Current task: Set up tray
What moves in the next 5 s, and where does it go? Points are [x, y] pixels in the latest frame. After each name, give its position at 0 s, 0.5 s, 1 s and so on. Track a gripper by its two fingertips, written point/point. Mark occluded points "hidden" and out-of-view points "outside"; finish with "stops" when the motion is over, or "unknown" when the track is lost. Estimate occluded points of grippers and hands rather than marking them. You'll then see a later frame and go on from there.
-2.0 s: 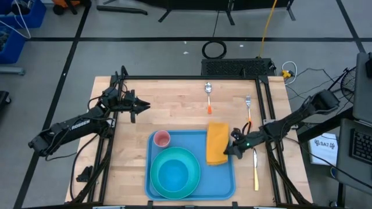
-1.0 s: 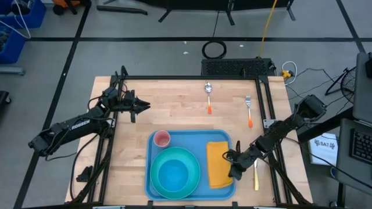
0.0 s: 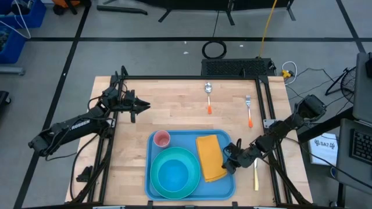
folded orange napkin: [211, 158] [210, 157] [213, 162] [214, 166] stops
robot's left gripper: [150, 104]/[151, 106] [150, 104]/[151, 106] [150, 104]/[151, 106] [150, 104]/[151, 106] [150, 104]/[151, 106] [150, 106]/[150, 109] [148, 97]/[148, 97] [153, 104]/[153, 104] [144, 105]/[144, 105] [143, 110]/[143, 110] [143, 110]/[144, 112]
robot's right gripper: [221, 168]/[221, 168] [222, 167]/[222, 167] [225, 176]/[225, 176] [223, 180]/[224, 178] [221, 176]/[221, 174] [206, 143]/[205, 139] [228, 108]/[229, 102] [233, 102]/[235, 96] [234, 99]/[238, 94] [246, 94]/[251, 91] [257, 102]/[263, 99]

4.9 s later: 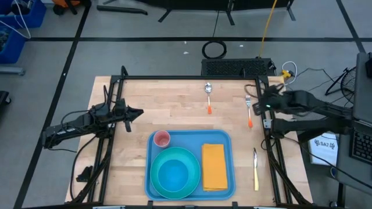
fork with orange handle: [249, 111] [249, 111] [249, 111] [249, 111] [248, 113] [241, 123] [235, 132] [229, 146] [219, 158] [212, 164] [210, 166]
robot's right gripper: [259, 101]/[265, 99] [247, 102]/[253, 100] [249, 109]/[255, 108] [247, 112]/[252, 111] [245, 111]/[250, 110] [247, 106]/[247, 106] [230, 115]/[230, 115] [228, 147]/[228, 147] [219, 160]/[219, 160] [209, 166]/[209, 166] [207, 162]/[207, 162]

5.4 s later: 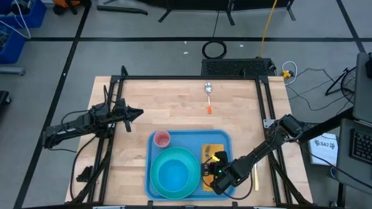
robot's right gripper: [208, 165]/[208, 165] [210, 166]/[210, 166] [208, 166]/[210, 166] [206, 158]/[208, 157] [217, 121]/[220, 120] [233, 111]/[235, 109] [227, 97]/[228, 96] [213, 92]/[214, 91] [209, 93]/[210, 92] [207, 97]/[209, 96] [207, 96]/[209, 95]

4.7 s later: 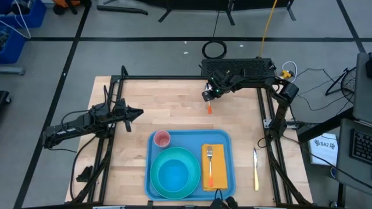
spoon with orange handle: [209, 98] [209, 98] [209, 98] [209, 98] [207, 97] [206, 97] [204, 97] [200, 97] [196, 104] [193, 113] [192, 117]
robot's right gripper: [207, 96]/[209, 95] [207, 96]/[209, 95] [207, 97]/[209, 97] [206, 98]/[209, 97] [208, 99]/[210, 99] [204, 99]/[206, 98] [201, 99]/[203, 98] [202, 98]/[202, 98] [194, 102]/[194, 102] [202, 106]/[202, 106] [191, 118]/[193, 115]

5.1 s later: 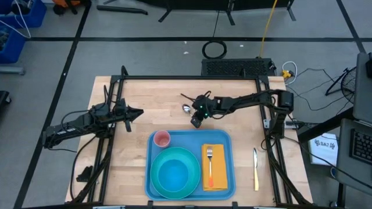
spoon with orange handle: [192, 117] [192, 117] [193, 116] [195, 118] [209, 126] [231, 142] [213, 160] [208, 152] [208, 139] [202, 142] [200, 143]
robot's right gripper: [191, 116]/[193, 113] [191, 118]/[194, 115] [192, 119]/[193, 118] [194, 117]/[194, 117] [209, 126]/[209, 126] [232, 143]/[232, 143] [214, 165]/[214, 165] [209, 153]/[209, 153] [210, 139]/[210, 138] [204, 142]/[203, 142] [201, 143]/[201, 143]

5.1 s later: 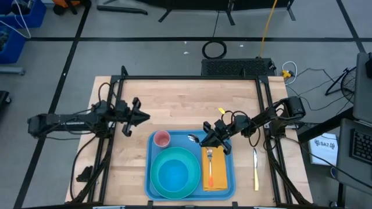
spoon with orange handle: [199, 143] [201, 146] [202, 149] [203, 152] [203, 152] [203, 152] [203, 151] [202, 150] [199, 147] [208, 155] [217, 162]
robot's left gripper: [150, 116]/[150, 117] [166, 112]/[166, 113] [180, 136]/[179, 138] [191, 137]/[189, 141] [194, 139]/[190, 147] [200, 145]/[195, 152] [201, 143]/[196, 151] [199, 145]/[199, 146] [198, 141]/[198, 141] [207, 142]/[207, 142] [219, 142]/[219, 143]
robot's right gripper: [201, 143]/[201, 143] [202, 148]/[202, 148] [203, 151]/[203, 151] [203, 151]/[203, 151] [203, 151]/[203, 151] [203, 150]/[202, 150] [202, 150]/[202, 150] [202, 149]/[202, 149] [207, 139]/[205, 137] [227, 113]/[226, 111] [226, 112]/[225, 111]

